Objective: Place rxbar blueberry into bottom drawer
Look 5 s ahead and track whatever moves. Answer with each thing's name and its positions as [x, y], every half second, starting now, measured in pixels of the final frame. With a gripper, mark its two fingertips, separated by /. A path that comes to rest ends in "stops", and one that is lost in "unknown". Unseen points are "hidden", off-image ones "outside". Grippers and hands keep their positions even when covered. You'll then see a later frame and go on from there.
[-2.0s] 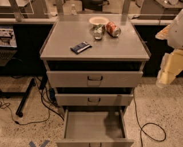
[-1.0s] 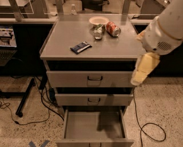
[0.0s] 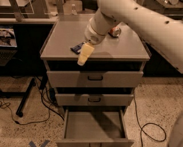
robot gripper with yellow fingers: [80, 64]/[86, 35] [81, 65]/[87, 36] [81, 65]/[87, 36] [81, 61]/[87, 35] [80, 58]/[85, 33] [80, 61]/[86, 37] [80, 63]/[85, 38] [80, 61]/[84, 42] [80, 57]/[82, 49] [80, 56]/[81, 51] [79, 55]/[81, 52]

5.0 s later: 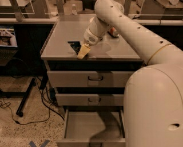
dark blue rxbar snack bar: [78, 49] [78, 49] [78, 48] [78, 48] [79, 45] [81, 47] [81, 48] [85, 52] [94, 65] [98, 79] [100, 89]
robot gripper with yellow fingers: [79, 55]/[81, 52] [79, 55]/[81, 52] [79, 55]/[81, 52] [79, 55]/[80, 52] [81, 52]/[82, 49] [84, 55]/[85, 52] [83, 56]/[84, 53] [87, 60]/[88, 57] [95, 72]/[96, 70] [98, 86]/[99, 83] [100, 95]/[101, 93]

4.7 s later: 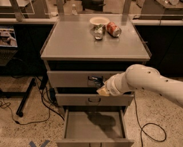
dark blue rxbar snack bar: [100, 84] [101, 92] [102, 100] [103, 106] [103, 108] [104, 110] [105, 115] [106, 120] [107, 124] stops
robot gripper with yellow fingers: [99, 90]/[100, 88] [100, 98]/[101, 96] [101, 105]/[102, 103] [101, 111]/[102, 109] [102, 114]/[103, 112] [102, 116]/[103, 114] [103, 120]/[105, 118] [105, 125]/[106, 123] [105, 129]/[106, 127] stops

